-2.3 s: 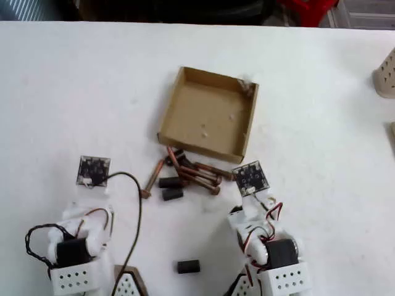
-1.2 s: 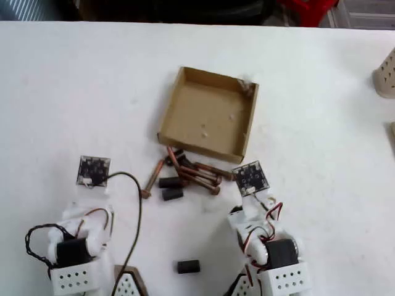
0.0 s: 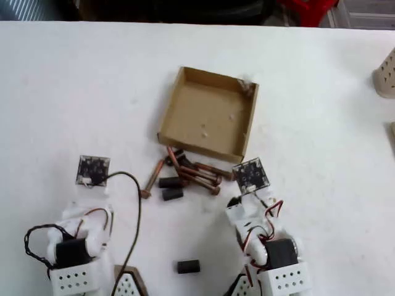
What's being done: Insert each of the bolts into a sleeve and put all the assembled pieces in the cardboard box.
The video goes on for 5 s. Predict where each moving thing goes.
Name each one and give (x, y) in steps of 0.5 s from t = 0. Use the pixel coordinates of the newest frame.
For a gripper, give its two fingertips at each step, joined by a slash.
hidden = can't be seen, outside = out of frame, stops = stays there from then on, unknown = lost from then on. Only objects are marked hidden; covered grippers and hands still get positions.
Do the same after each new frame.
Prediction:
left gripper: (97, 208)/(103, 209) (87, 208)/(93, 208) (77, 207)/(83, 206) (73, 207)/(80, 205) (73, 206)/(81, 203) (73, 206)/(83, 202) stops
right gripper: (236, 199)/(244, 197) (224, 209)/(232, 204) (213, 219)/(220, 211) (203, 236)/(209, 224) (194, 259)/(198, 242) (191, 270)/(193, 251) (211, 239)/(215, 224) (230, 208)/(237, 197) (260, 179)/(270, 174) (278, 184)/(288, 180) (294, 186)/(305, 185)

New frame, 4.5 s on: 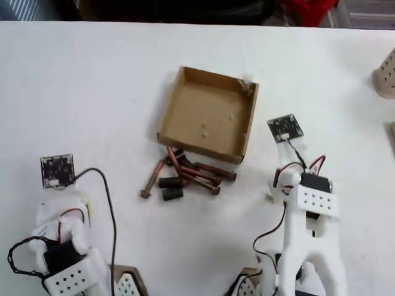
right gripper: (278, 184)/(288, 180) (294, 186)/(305, 185) (287, 199)/(298, 198) (281, 211)/(292, 210) (285, 201)/(296, 201) (294, 191)/(305, 192) (306, 184)/(316, 190) (302, 185)/(312, 191) (298, 185)/(308, 193) (297, 188)/(307, 194) (293, 188)/(303, 193)

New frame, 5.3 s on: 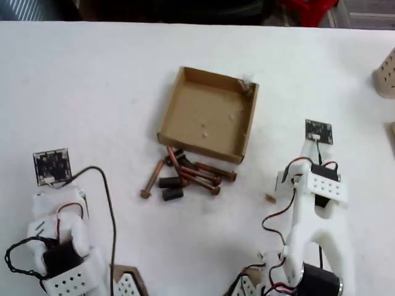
copper-coloured bolt: (152, 179) (152, 179) (152, 179) hidden hidden hidden (119, 173) (89, 175) (75, 180) (71, 181) (70, 182)
left gripper: (69, 199)/(76, 197) (60, 176)/(67, 174) (133, 168)/(146, 173) (145, 175)/(161, 185) (146, 176)/(162, 185) (134, 173)/(147, 179) (119, 170)/(128, 172) (84, 171)/(96, 167) (66, 175)/(85, 165) (63, 174)/(77, 177) (64, 172)/(69, 192)

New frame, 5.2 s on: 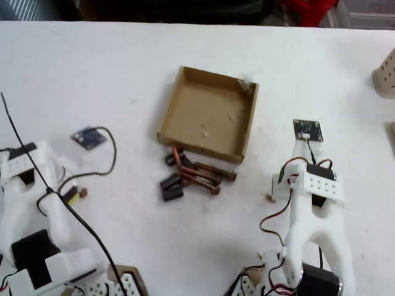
copper-coloured bolt: (70, 183) (73, 179) (80, 172) (83, 170) (83, 170) (84, 169) (87, 166) (90, 163) (108, 158) stops
left gripper: (64, 171)/(66, 199) (72, 172)/(70, 186) (78, 164)/(75, 174) (76, 156)/(76, 166) (83, 159)/(83, 174) (90, 166)/(89, 179) (88, 162)/(93, 169) (86, 158)/(96, 159) (102, 152)/(112, 150) (102, 151)/(112, 149) (102, 148)/(111, 146)

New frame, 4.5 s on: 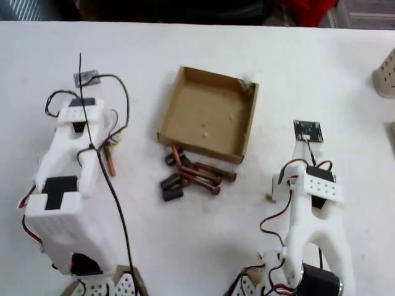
black sleeve: hidden hidden hidden hidden hidden (221, 118) (200, 123) (197, 131) (190, 142) (172, 165) (169, 171)
copper-coloured bolt: (108, 158) (108, 157) (108, 157) (108, 158) (109, 159) (109, 159) (109, 159) (109, 159) (108, 158) (107, 155) (108, 148)
left gripper: (102, 151)/(112, 149) (102, 148)/(111, 146) (102, 148)/(111, 146) (102, 149)/(111, 147) (102, 149)/(112, 147) (102, 149)/(112, 147) (102, 149)/(112, 147) (102, 149)/(112, 147) (102, 149)/(111, 147) (101, 145)/(110, 143) (102, 138)/(111, 137)
right gripper: (287, 187)/(298, 189) (287, 187)/(298, 189) (287, 187)/(298, 189) (270, 165)/(281, 166) (253, 143)/(265, 143) (215, 121)/(227, 121) (193, 126)/(206, 125) (190, 134)/(203, 132) (183, 146)/(197, 143) (165, 170)/(178, 164) (162, 175)/(176, 169)

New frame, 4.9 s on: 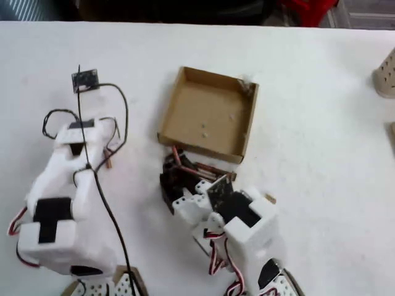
copper-coloured bolt: (106, 152) (116, 129) (126, 112) (140, 120) (154, 129) (164, 135) (161, 134) (160, 136) (158, 146) (163, 157) (165, 161)
left gripper: (100, 142)/(109, 141) (111, 123)/(120, 121) (122, 108)/(132, 107) (135, 116)/(146, 116) (149, 124)/(160, 126) (159, 131)/(171, 133) (156, 130)/(169, 133) (155, 133)/(168, 134) (153, 144)/(166, 144) (158, 154)/(173, 157) (159, 158)/(187, 167)

